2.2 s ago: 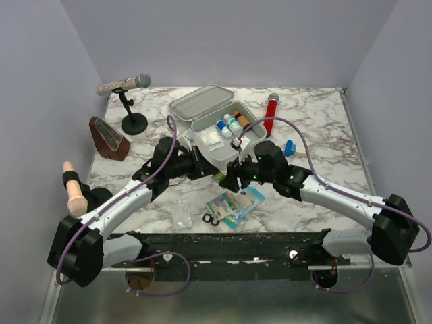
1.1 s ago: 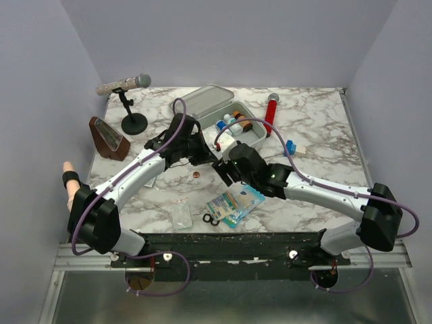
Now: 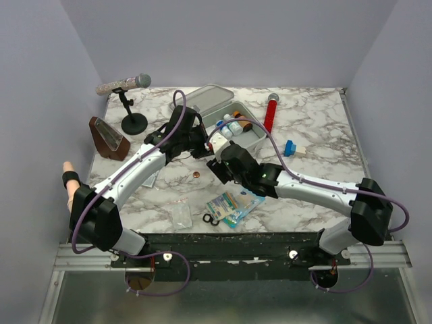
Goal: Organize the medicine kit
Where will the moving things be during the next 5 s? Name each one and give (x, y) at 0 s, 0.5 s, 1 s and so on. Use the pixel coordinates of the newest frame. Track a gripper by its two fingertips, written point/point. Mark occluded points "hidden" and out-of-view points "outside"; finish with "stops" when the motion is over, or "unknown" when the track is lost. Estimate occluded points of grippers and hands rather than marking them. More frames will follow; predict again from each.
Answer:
small green box: (213, 157) (215, 156) hidden hidden hidden hidden (215, 127) stops
robot's left gripper: (220, 152)/(220, 152) (219, 152)/(222, 150) (192, 130)/(204, 120) (184, 173)/(195, 165) (179, 180)/(191, 172) (178, 182)/(191, 174) (179, 181)/(191, 174) (179, 182)/(191, 174) (178, 182)/(190, 174) (189, 173)/(202, 168) (186, 174)/(198, 172)
robot's right gripper: (218, 169)/(229, 157) (223, 162)/(227, 159) (226, 151)/(229, 148) (217, 129)/(220, 127) (213, 130)/(217, 127) (214, 132)/(221, 128) (214, 131)/(216, 129) (215, 129)/(217, 128) (216, 130)/(225, 125) (218, 139)/(231, 133) (234, 169)/(246, 162)

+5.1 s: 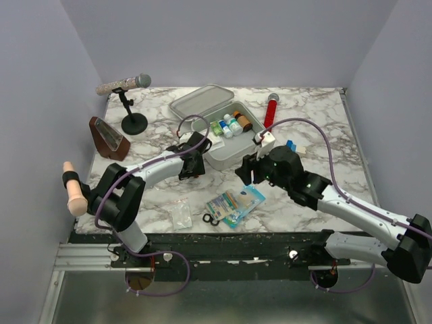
tiny round red tin: (196, 175) hidden hidden hidden hidden hidden (229, 149) (231, 154) stops
robot's left gripper: (187, 175)/(199, 173) (189, 176)/(200, 175) (194, 173)/(198, 172) (187, 167)/(191, 167) (220, 127)/(223, 126) (226, 133)/(229, 133) (220, 133)/(220, 133) (204, 128)/(213, 126) (172, 185)/(187, 180) (181, 186)/(193, 182) (181, 186)/(193, 181)
robot's right gripper: (236, 170)/(248, 163) (242, 177)/(254, 170) (245, 180)/(256, 174) (245, 180)/(257, 173) (248, 176)/(260, 170) (250, 176)/(262, 170) (251, 176)/(263, 170) (250, 176)/(262, 170) (239, 195)/(253, 188) (244, 207)/(261, 209) (245, 201)/(250, 204)

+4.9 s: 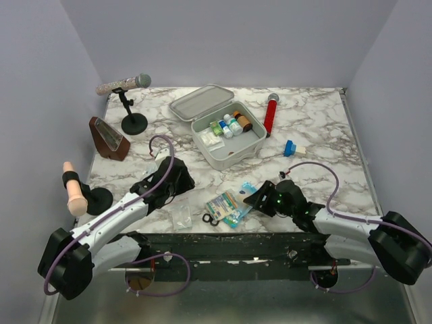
light blue packet: (242, 205) (243, 196) (245, 156) (245, 139) (240, 123) (241, 133) (242, 147) stops
robot's right gripper: (245, 200)/(253, 205) (250, 196)/(250, 196) (253, 154)/(253, 154) (247, 133)/(247, 133) (242, 119)/(242, 119) (245, 134)/(245, 134) (245, 140)/(253, 144) (246, 129)/(247, 129) (248, 143)/(248, 143) (246, 140)/(257, 140) (230, 172)/(242, 170)

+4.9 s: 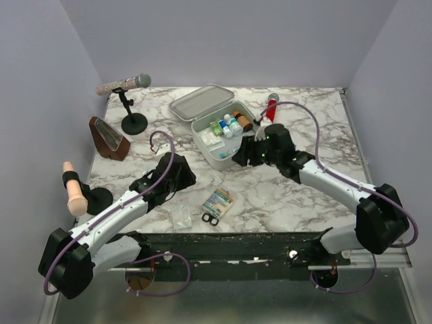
grey hinged medicine case: (219, 126) (219, 126) (219, 126) (219, 126) (218, 126) (215, 129) (213, 134) (214, 135) (214, 137) (212, 141) (211, 144)
small green box: (216, 128) (216, 128) (216, 128) (216, 128) (216, 128) (218, 131) (220, 136) (221, 138) (221, 141) (220, 147) (218, 151)
light blue packet: (242, 147) (242, 147) (242, 147) (242, 147) (242, 147) (243, 147) (249, 146) (252, 146) (253, 145) (250, 144) (247, 143)
brown medicine bottle: (242, 121) (242, 121) (242, 121) (242, 121) (242, 121) (242, 120) (240, 120) (240, 122) (237, 122) (229, 124) (223, 126)
white bottle with green label: (233, 124) (233, 124) (233, 124) (233, 124) (233, 124) (234, 125) (234, 127) (234, 128) (233, 129) (227, 133) (222, 136)
white bottle with blue label: (225, 129) (225, 129) (225, 129) (225, 129) (225, 129) (227, 131) (229, 134) (229, 135) (229, 136) (225, 141) (222, 144)
white gauze packet: (211, 139) (211, 139) (211, 139) (211, 139) (212, 139) (216, 143) (220, 149) (222, 151) (224, 153) (224, 157) (223, 161)
red microphone: (271, 115) (271, 115) (271, 115) (271, 115) (271, 115) (273, 114) (279, 116) stops
robot's left gripper: (182, 181)/(195, 176) (181, 184)/(193, 179) (179, 182)/(193, 177) (169, 156)/(183, 148) (168, 160)/(182, 151) (170, 161)/(184, 153) (172, 161)/(185, 153) (172, 161)/(185, 153) (173, 163)/(186, 156) stops
robot's right gripper: (232, 159)/(243, 156) (227, 192)/(237, 189) (226, 196)/(239, 193) (237, 157)/(251, 161) (232, 148)/(245, 152) (243, 150)/(253, 151) (254, 150)/(260, 149) (251, 155)/(269, 153) (249, 161)/(261, 161) (257, 156)/(261, 156) (251, 151)/(266, 148)

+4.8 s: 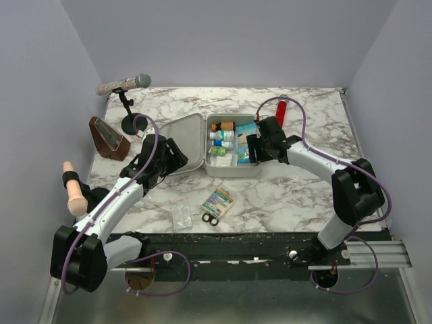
clear bag of adhesive bandages: (219, 202) (219, 202) (219, 202) (219, 202) (219, 202) (219, 202) (213, 205) (241, 178) (243, 143) (244, 140) (245, 139)
robot's left gripper: (173, 165)/(187, 158) (173, 165)/(187, 158) (172, 170)/(185, 163) (172, 172)/(185, 165) (170, 173)/(183, 166) (168, 179)/(181, 172) stops
robot's right gripper: (251, 158)/(265, 155) (250, 134)/(260, 133) (246, 144)/(248, 143) (239, 137)/(253, 134) (237, 182)/(250, 178) (228, 195)/(239, 192) (226, 199)/(226, 199) (229, 174)/(229, 174) (245, 139)/(245, 139) (251, 137)/(251, 137) (242, 129)/(251, 128)

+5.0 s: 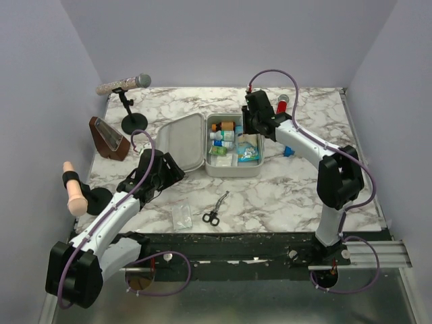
robot's right gripper: (244, 129)/(250, 128) (241, 135)/(249, 134) (233, 145)/(248, 139) (238, 151)/(253, 143) (242, 143)/(254, 136) (245, 135)/(248, 134) (241, 133)/(248, 130) (241, 131)/(241, 131) (239, 126)/(239, 126) (252, 139)/(252, 139) (248, 131)/(250, 131)

